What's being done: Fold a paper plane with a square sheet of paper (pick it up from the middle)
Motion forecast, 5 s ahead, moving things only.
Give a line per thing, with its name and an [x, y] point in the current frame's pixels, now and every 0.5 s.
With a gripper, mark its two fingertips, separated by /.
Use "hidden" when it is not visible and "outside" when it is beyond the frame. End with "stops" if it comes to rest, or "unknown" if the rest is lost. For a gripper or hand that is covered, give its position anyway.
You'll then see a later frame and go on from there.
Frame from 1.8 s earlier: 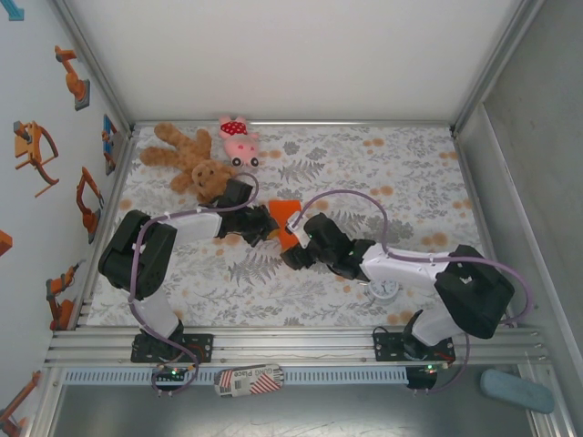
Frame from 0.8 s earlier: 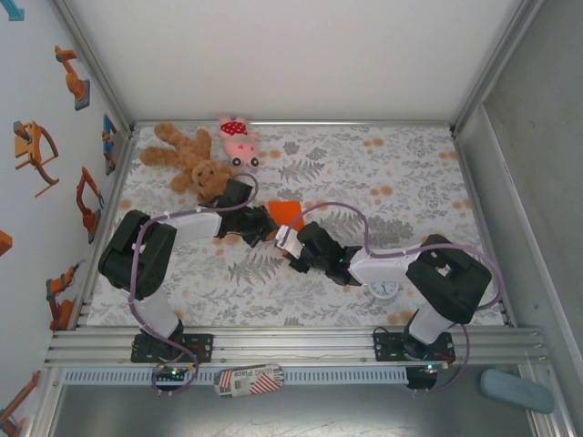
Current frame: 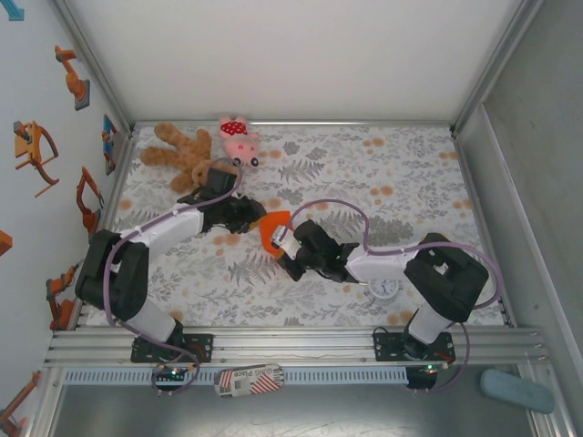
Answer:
robot's left gripper: [260, 221]/[265, 216] [269, 229]/[272, 228] [271, 233]/[272, 233] [271, 233]/[272, 233] [271, 233]/[272, 233] [271, 233]/[272, 233] [272, 233]/[272, 233] [263, 224]/[268, 222] [271, 237]/[272, 236] [278, 244]/[278, 243] [276, 250]/[277, 250]

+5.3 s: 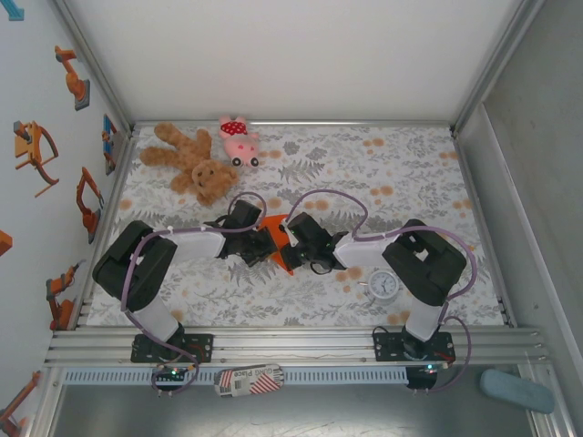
robot's left gripper: [276, 252]/[276, 252] [276, 252]/[276, 252] [277, 251]/[278, 251] [277, 251]/[278, 251] [277, 251]/[278, 251] [277, 251]/[278, 251] [276, 247]/[277, 246] [277, 251]/[278, 250] [277, 253]/[278, 252] [265, 245]/[265, 245] [258, 227]/[258, 227]
robot's right gripper: [283, 254]/[283, 254] [283, 254]/[283, 254] [285, 253]/[289, 251] [293, 243]/[301, 242] [283, 251]/[283, 251] [281, 261]/[282, 261] stops

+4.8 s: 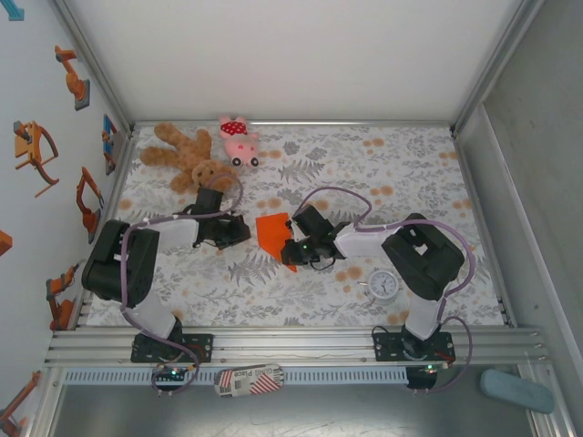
robot's left gripper: [250, 236]/[251, 236] [273, 243]/[273, 243] [274, 248]/[274, 247] [274, 247]/[274, 247] [274, 247]/[274, 247] [271, 243]/[274, 242] [247, 242]/[255, 235] [252, 243]/[260, 235] [258, 247]/[267, 240] [265, 243]/[270, 239] [265, 244]/[270, 239]
robot's right gripper: [283, 260]/[284, 260] [283, 260]/[284, 260] [283, 260]/[283, 260] [281, 260]/[281, 260] [289, 270]/[290, 270] [298, 260]/[298, 260] [283, 250]/[283, 250] [281, 248]/[281, 248] [284, 251]/[285, 251] stops

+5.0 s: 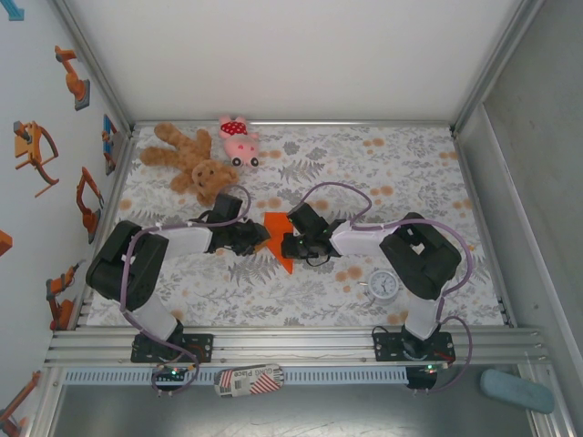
robot's left gripper: [266, 244]/[270, 239] [269, 241]/[273, 237] [272, 242]/[276, 239] [273, 241]/[274, 240] [270, 230]/[271, 230] [269, 231]/[269, 231] [269, 232]/[269, 231] [268, 232]/[269, 232] [258, 231]/[265, 225] [237, 228]/[246, 219] [242, 237]/[251, 228]
robot's right gripper: [284, 251]/[285, 251] [284, 251]/[285, 251] [284, 251]/[285, 251] [288, 249]/[290, 249] [288, 237]/[301, 233] [281, 258]/[289, 253] [280, 253]/[286, 249] [283, 252]/[287, 249] [284, 253]/[286, 252] [281, 257]/[283, 256] [279, 256]/[281, 255]

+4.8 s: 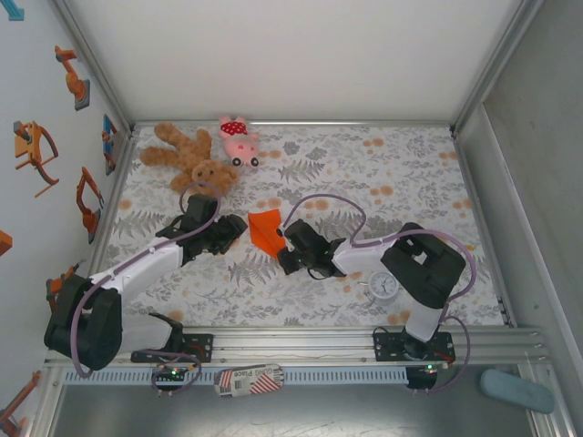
robot's left gripper: [235, 237]/[245, 228] [256, 239]/[264, 232] [264, 239]/[270, 233] [265, 241]/[273, 234] [267, 241]/[277, 235] [268, 241]/[280, 234] [264, 242]/[278, 235] [271, 228]/[278, 224] [280, 230]/[283, 229] stops
robot's right gripper: [280, 257]/[282, 256] [280, 255]/[281, 254] [280, 254]/[281, 254] [278, 254]/[281, 254] [278, 253]/[283, 252] [280, 252]/[284, 252] [284, 252]/[284, 252] [284, 252]/[284, 252] [284, 252]/[285, 252] [285, 251]/[287, 252] [292, 245]/[295, 246]

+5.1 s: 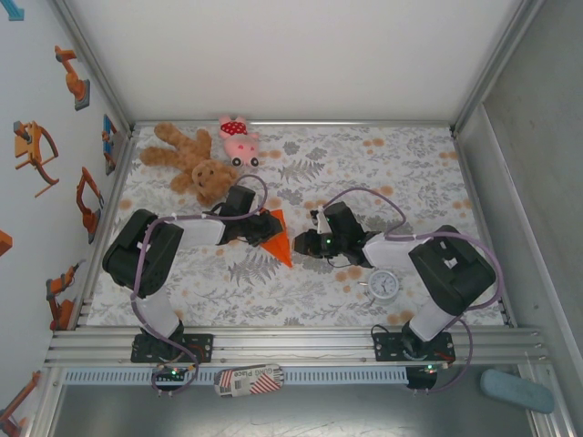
robot's right gripper: [292, 246]/[295, 247] [282, 250]/[284, 251] [283, 255]/[285, 256] [283, 256]/[285, 256] [281, 254]/[283, 254] [281, 262]/[282, 262] [283, 263]/[284, 263] [283, 263]/[284, 263] [283, 263]/[284, 263] [284, 261]/[285, 261] [279, 242]/[279, 242]

